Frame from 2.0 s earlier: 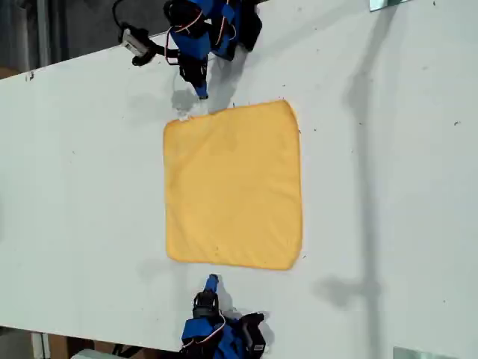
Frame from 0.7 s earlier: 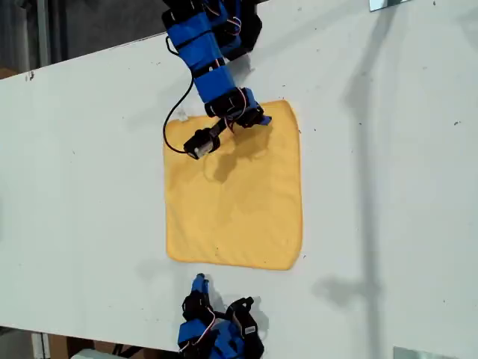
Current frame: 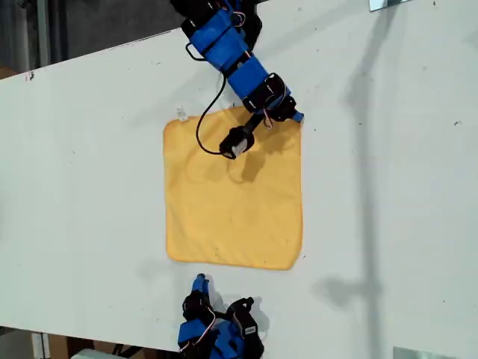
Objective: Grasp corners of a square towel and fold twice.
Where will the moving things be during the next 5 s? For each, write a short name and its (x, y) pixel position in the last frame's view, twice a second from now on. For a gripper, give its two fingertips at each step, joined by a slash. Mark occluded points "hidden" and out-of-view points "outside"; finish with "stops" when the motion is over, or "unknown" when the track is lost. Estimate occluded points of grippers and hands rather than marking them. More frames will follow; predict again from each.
yellow towel: (234, 187) (234, 188) (235, 188) (235, 188) (235, 188) (235, 188) (234, 188) (229, 187) (220, 187) (201, 189) (180, 190)
left gripper: (302, 119)/(291, 106) (300, 126)/(294, 116) (297, 125)/(294, 121) (297, 125)/(294, 122) (297, 125)/(295, 122) (298, 124)/(296, 121) (298, 124)/(296, 121) (288, 123)/(286, 120) (261, 127)/(260, 124) (201, 131)/(202, 128) (149, 130)/(151, 127)
right gripper: (201, 274)/(206, 280) (202, 274)/(207, 280) (228, 263)/(231, 272) (265, 255)/(268, 268) (279, 257)/(284, 271) (288, 250)/(295, 265) (293, 255)/(297, 262) (282, 254)/(284, 258) (252, 246)/(253, 250) (195, 253)/(196, 256) (145, 262)/(146, 266)

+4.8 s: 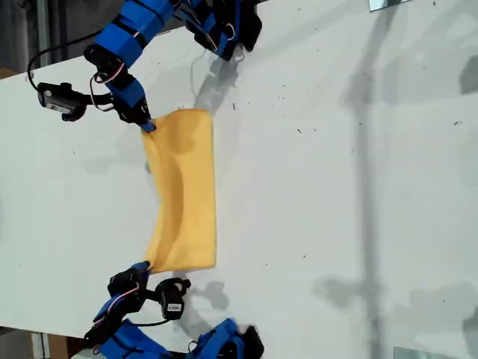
yellow towel: (184, 190) (175, 191) (169, 191) (178, 191) (181, 191) (182, 191) (183, 190) (184, 190) (185, 190) (185, 190) (183, 174)
left gripper: (151, 130)/(153, 127) (147, 131)/(148, 127) (147, 131)/(147, 127) (170, 131)/(170, 128) (181, 129)/(181, 126) (183, 133)/(181, 120) (184, 136)/(181, 115) (181, 133)/(178, 111) (178, 130)/(176, 106) (177, 129)/(175, 104) (175, 113)/(174, 103)
right gripper: (148, 264)/(149, 268) (141, 260)/(142, 264) (138, 257)/(139, 261) (162, 259)/(163, 263) (178, 257)/(179, 260) (182, 249)/(185, 259) (186, 244)/(191, 260) (189, 251)/(194, 265) (192, 258)/(197, 271) (195, 267)/(201, 279) (197, 277)/(204, 287)

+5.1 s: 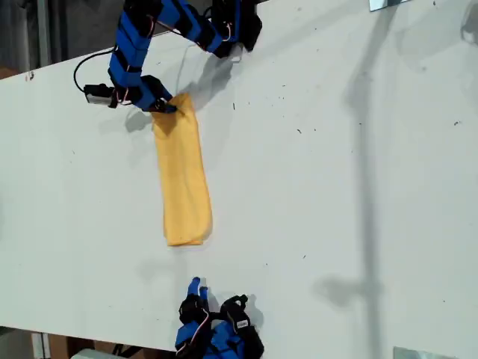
yellow towel: (183, 171) (182, 166) (181, 182) (182, 195) (183, 197) stops
left gripper: (175, 110)/(173, 102) (164, 111)/(163, 107) (152, 154)/(153, 151) (164, 194)/(165, 190) (174, 213)/(175, 209) (178, 213)/(178, 209) (175, 217)/(174, 208) (173, 221)/(170, 207) (173, 224)/(170, 209) (174, 225)/(172, 210) (181, 220)/(179, 208)

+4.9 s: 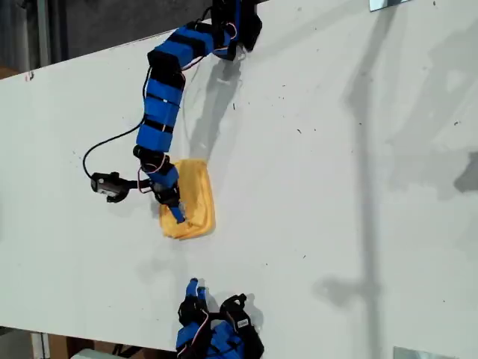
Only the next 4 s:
left gripper: (181, 221)/(179, 208) (180, 217)/(179, 209) (178, 214)/(177, 210) (178, 221)/(176, 213) (185, 218)/(182, 203) (188, 164)/(188, 151) (191, 115)/(194, 103) (197, 102)/(201, 93) (196, 102)/(199, 93)

